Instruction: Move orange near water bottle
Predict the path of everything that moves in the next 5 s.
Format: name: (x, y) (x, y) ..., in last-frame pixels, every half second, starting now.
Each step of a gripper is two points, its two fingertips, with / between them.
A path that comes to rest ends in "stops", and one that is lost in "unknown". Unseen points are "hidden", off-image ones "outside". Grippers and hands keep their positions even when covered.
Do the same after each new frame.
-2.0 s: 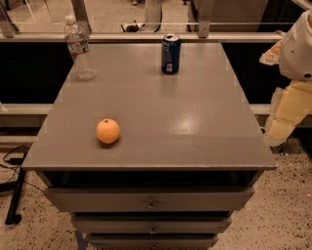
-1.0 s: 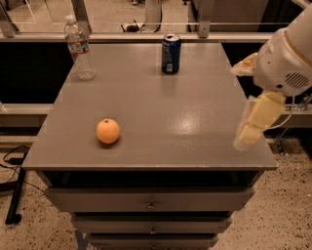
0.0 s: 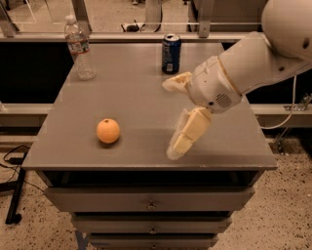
orange: (108, 131) (108, 131) (108, 131) (108, 131) (108, 131) (108, 131) (110, 131) (119, 119) (123, 111) (116, 94) (106, 76)
robot gripper with yellow fingers: (171, 156)/(163, 85) (147, 154)/(147, 86) (127, 155)/(133, 89) (110, 156)/(122, 93) (99, 158)/(115, 97) (96, 151)/(108, 108) (100, 141)/(106, 120) (109, 128)/(115, 108) (114, 120)/(120, 99) (106, 103)/(113, 83) (96, 84)/(103, 65)

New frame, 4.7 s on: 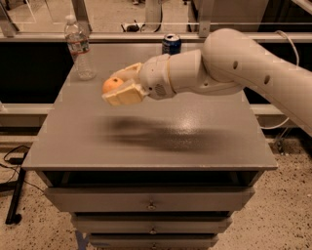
orange: (114, 88) (102, 69) (90, 51) (94, 51) (96, 56) (95, 62) (97, 67) (98, 70) (100, 72) stops
robot gripper with yellow fingers: (104, 97)/(111, 77) (92, 78)/(99, 58) (81, 59)/(88, 40) (86, 58)/(93, 41) (86, 62)/(94, 46) (86, 68)/(94, 53) (88, 73)/(96, 58) (89, 75)/(97, 60) (90, 76)/(99, 62) (89, 80)/(102, 61) (89, 87)/(110, 56)

